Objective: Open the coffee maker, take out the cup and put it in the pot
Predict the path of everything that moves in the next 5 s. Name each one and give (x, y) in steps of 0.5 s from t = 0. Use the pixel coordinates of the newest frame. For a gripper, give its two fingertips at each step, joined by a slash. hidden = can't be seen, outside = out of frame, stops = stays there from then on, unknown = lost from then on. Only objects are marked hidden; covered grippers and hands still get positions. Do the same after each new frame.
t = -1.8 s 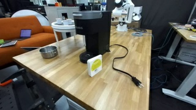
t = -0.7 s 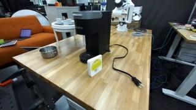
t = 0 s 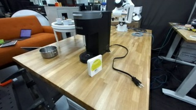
gripper: outside outside outside outside outside outside/(67, 4) outside/(70, 1) outside outside outside outside

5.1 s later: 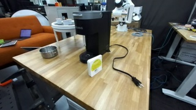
gripper: outside outside outside outside outside outside outside (65, 1)/(65, 1) (65, 2)/(65, 2) (64, 8)/(64, 8) (62, 14)/(62, 14)

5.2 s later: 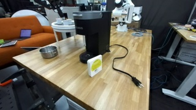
coffee maker lid with gray handle: (88, 15) (88, 15) (88, 15) (88, 15) (88, 15) (88, 15) (89, 14) (90, 13) (90, 11) (90, 10) (91, 9)
gripper: (62, 17)/(62, 17) (66, 21)/(66, 21) (70, 22)/(70, 22) (74, 23)/(74, 23) (75, 22)/(75, 22) (77, 20)/(77, 20) (77, 18)/(77, 18) (79, 16)/(79, 16) (80, 12)/(80, 12) (80, 12)/(80, 12) (80, 7)/(80, 7)

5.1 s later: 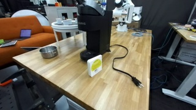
gripper: (81, 4)/(81, 4) outside outside outside outside outside outside outside outside outside outside

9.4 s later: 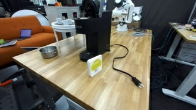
gripper: outside outside outside outside outside (79, 3)/(65, 6) (81, 4)/(67, 8) (81, 4)/(67, 8) (83, 6)/(70, 9) (84, 11)/(73, 13) (85, 11)/(73, 13)

